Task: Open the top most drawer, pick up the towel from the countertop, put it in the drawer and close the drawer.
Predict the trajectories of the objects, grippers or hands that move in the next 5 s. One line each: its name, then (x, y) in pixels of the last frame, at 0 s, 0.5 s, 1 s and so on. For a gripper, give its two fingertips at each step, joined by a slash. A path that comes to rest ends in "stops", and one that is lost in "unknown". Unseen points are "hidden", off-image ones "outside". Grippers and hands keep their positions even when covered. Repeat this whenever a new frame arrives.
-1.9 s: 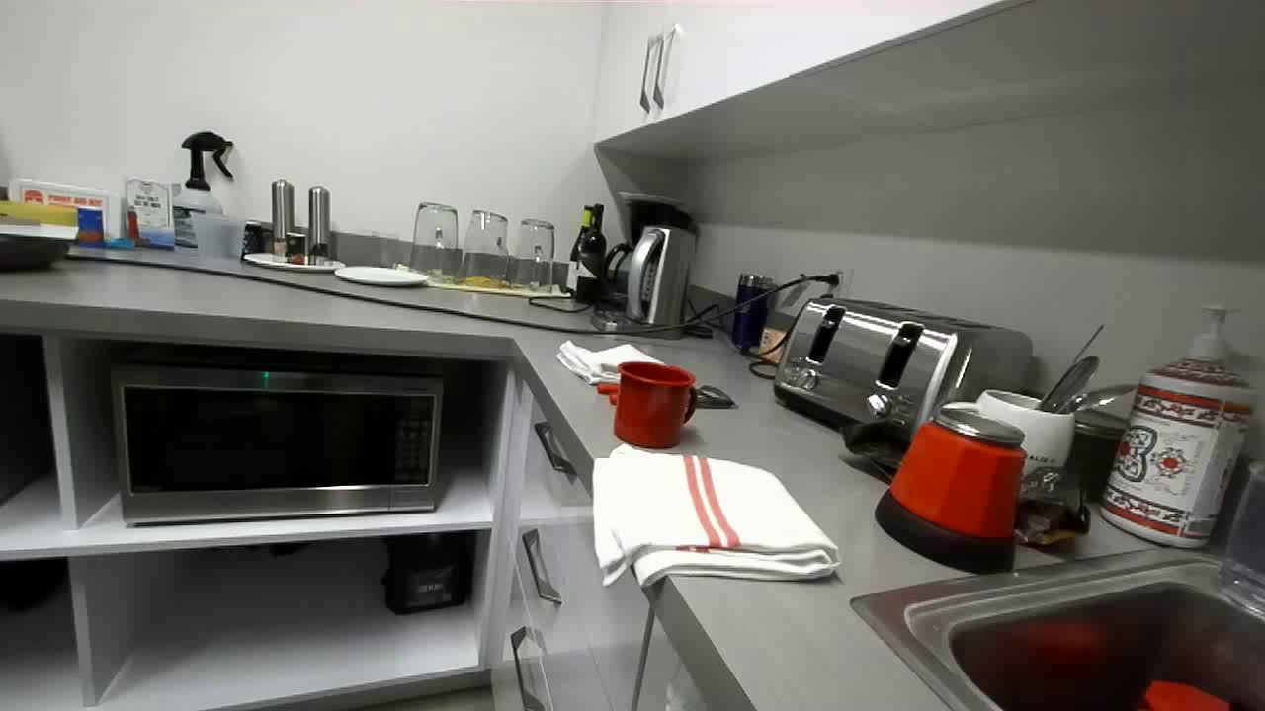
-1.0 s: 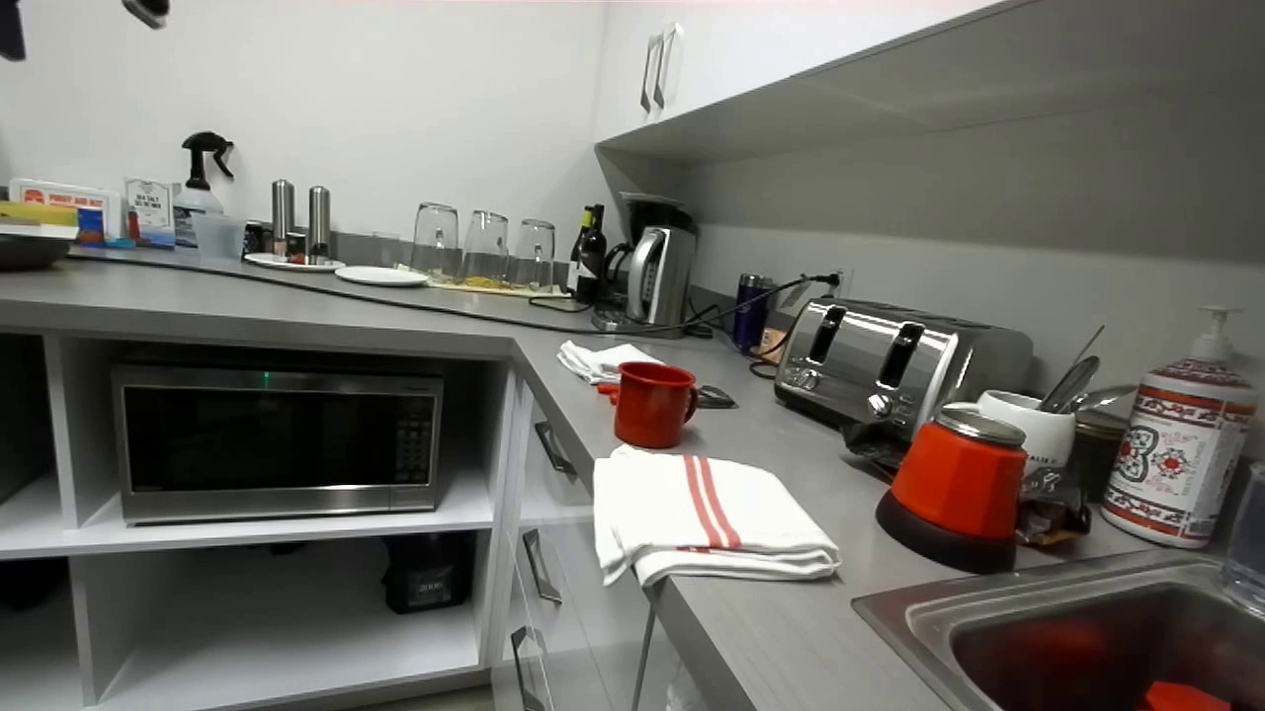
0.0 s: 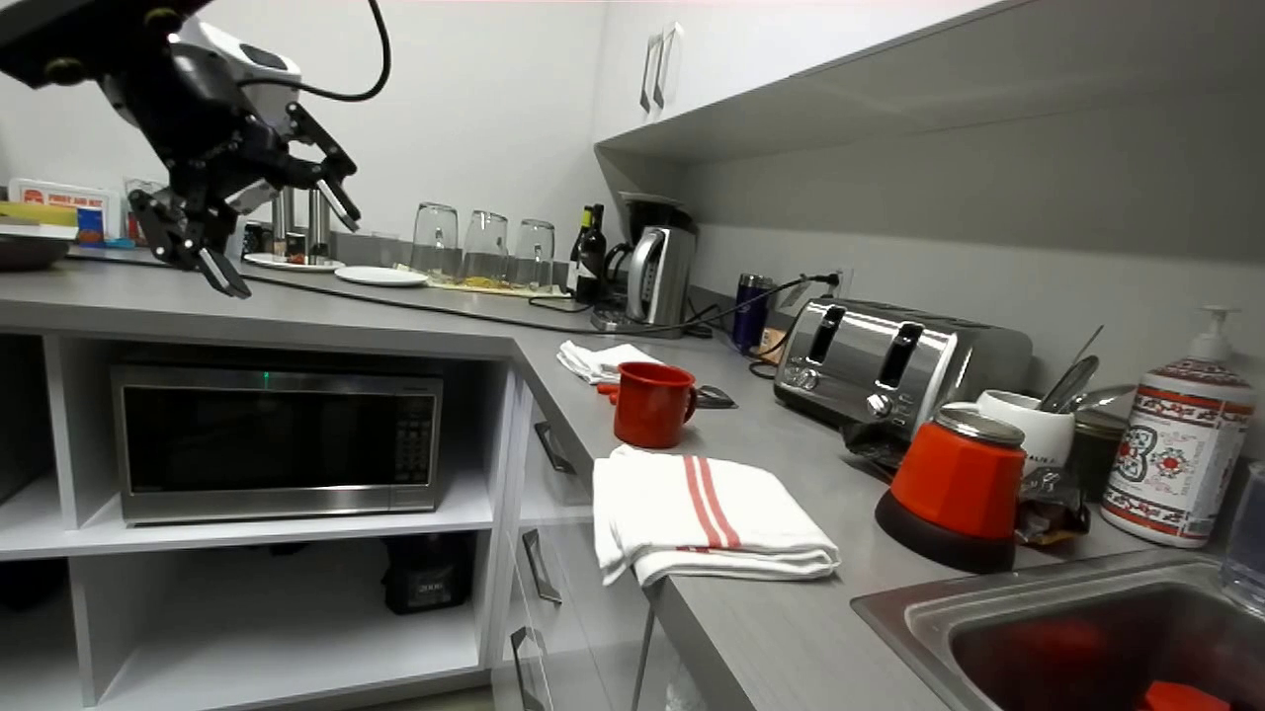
gripper: (354, 227)/(252, 291) (357, 238)/(256, 302) (437, 297)/(366, 365) (465, 352)/(420, 417) (466, 374)/(423, 433) (467, 373)/(424, 433) (444, 382)/(413, 450) (484, 408)/(461, 477) (499, 412)/(480, 481) (497, 406)/(482, 474) (498, 414)/(490, 478)

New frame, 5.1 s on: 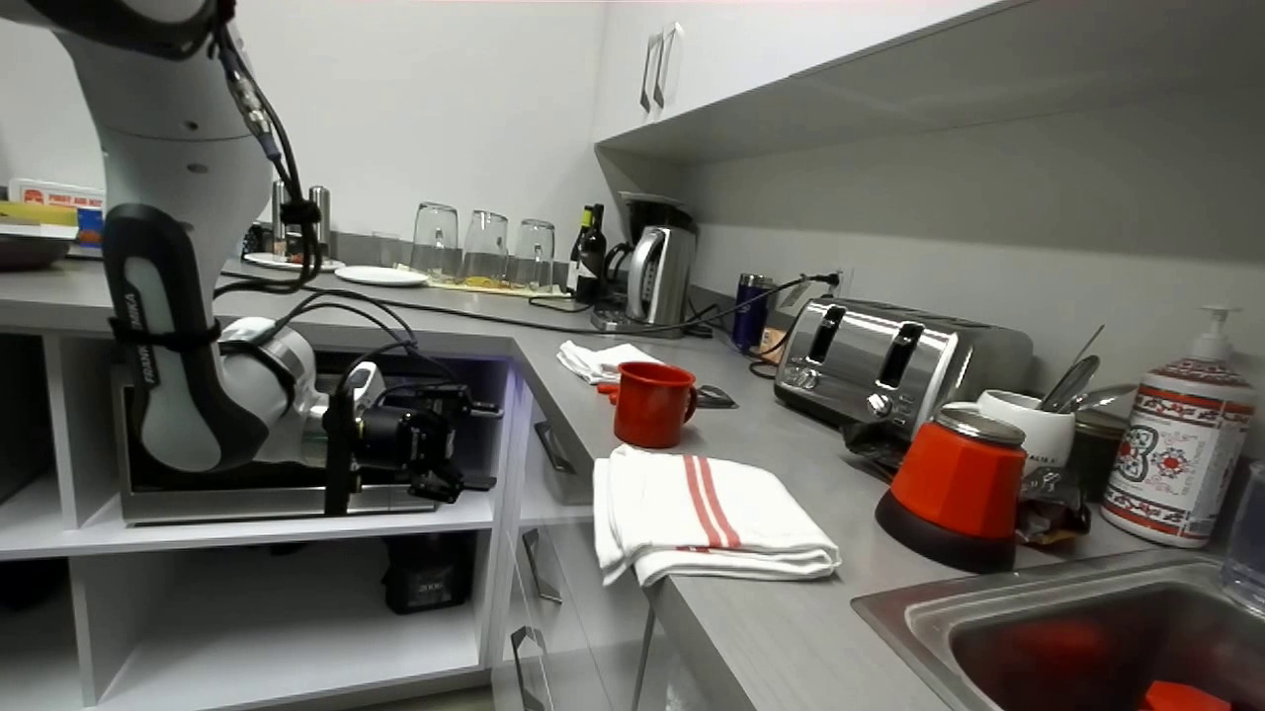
white top drawer: (573, 490) (573, 490) (573, 490) (573, 490) (573, 490) (573, 490) (571, 491) (565, 495) (545, 511) (521, 524) (497, 532)
gripper: (503, 417)/(496, 480) (523, 421)/(519, 480) (538, 424)/(536, 480) (556, 434)/(553, 486) (575, 451)/(573, 472) (573, 452)/(573, 458) (571, 452)/(571, 457) (551, 450)/(551, 456) (521, 450)/(522, 455) (403, 443)/(404, 449) (371, 426)/(372, 433)

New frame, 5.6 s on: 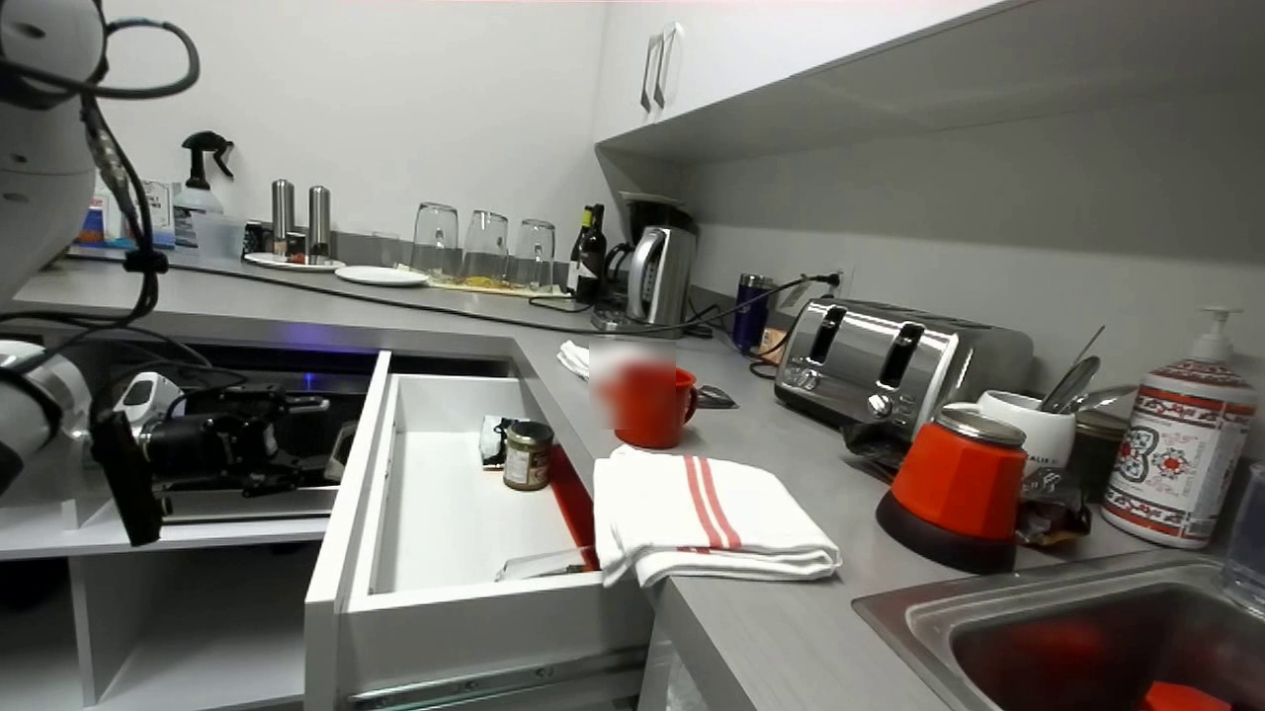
gripper: (330, 407)/(340, 455) (305, 373)/(319, 434) (325, 318)/(336, 376) (367, 300)/(363, 353) (438, 316)/(434, 367) (469, 321)/(467, 377) (500, 350)/(485, 383) (574, 393)/(546, 393) (580, 459)/(558, 430) (613, 433)/(592, 405) (641, 459)/(618, 436)

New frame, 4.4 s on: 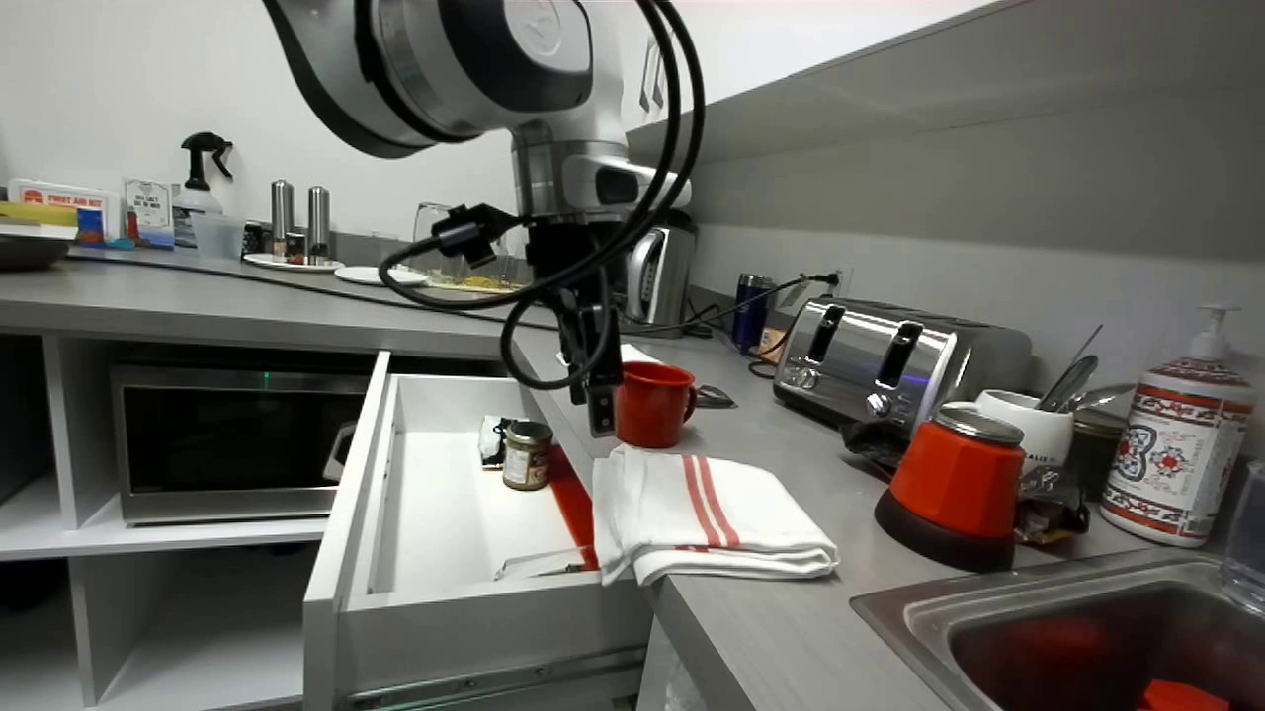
white towel with red stripes: (704, 515) (704, 515) (704, 515) (701, 519) (694, 515) (689, 514) (680, 507) (638, 478) (569, 437) (514, 407) (472, 399)
gripper: (605, 438)/(585, 409) (635, 451)/(612, 428) (677, 475)/(653, 451) (673, 504)/(649, 478) (666, 499)/(643, 475) (659, 524)/(644, 504) (649, 528)/(647, 524) (617, 498)/(617, 498) (542, 449)/(542, 449) (496, 415)/(496, 415) (447, 409)/(447, 409)

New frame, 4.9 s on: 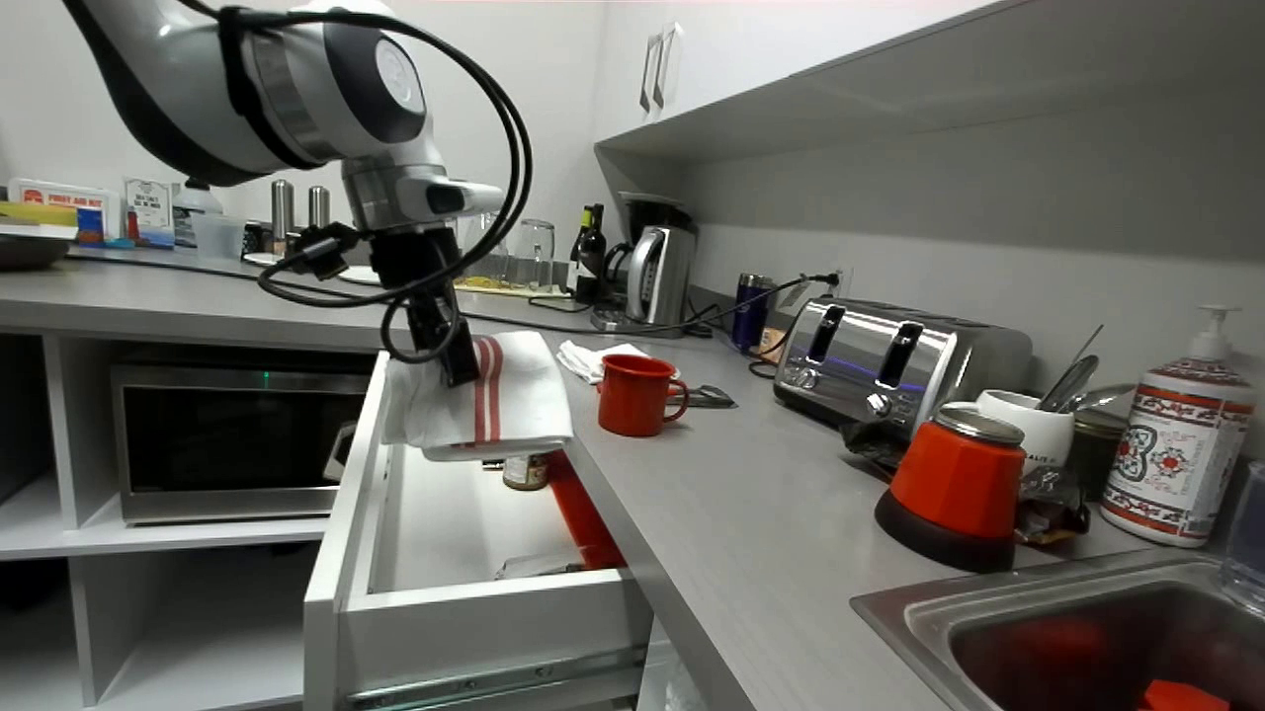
white towel with red stripes: (480, 395) (449, 411) (466, 430) (483, 468) (473, 547) (470, 559) stops
gripper: (462, 408)/(462, 408) (426, 422)/(426, 422) (452, 441)/(452, 441) (472, 450)/(468, 449) (481, 447)/(466, 445) (477, 427)/(459, 424) (429, 389)/(408, 381) (323, 424)/(297, 412) (270, 474)/(245, 458) (278, 527)/(252, 510) (333, 546)/(309, 531)

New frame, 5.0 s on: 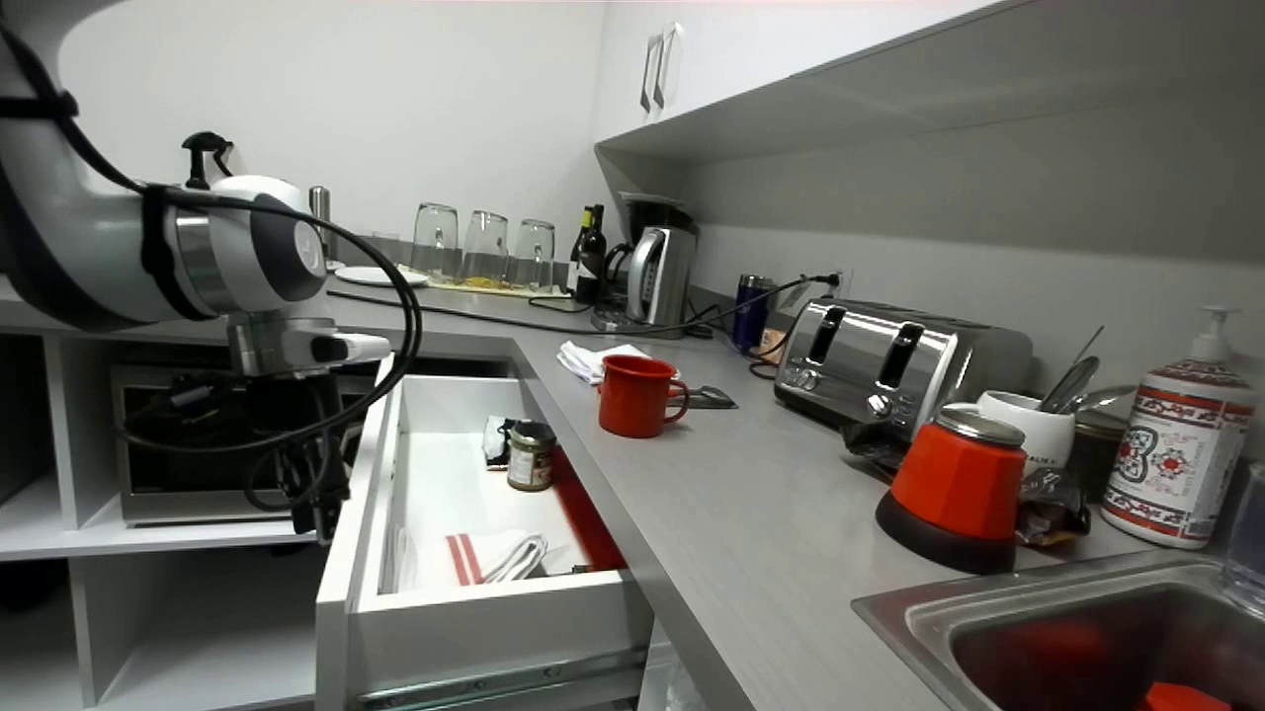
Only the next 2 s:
white top drawer: (474, 541) (521, 530) (561, 504) (569, 492) (573, 490)
white towel with red stripes: (478, 561) (539, 555) hidden hidden hidden
gripper: (333, 546)/(309, 531) (417, 545)/(402, 528) (543, 503)/(531, 485) (503, 488)/(489, 470) (435, 474)/(418, 460)

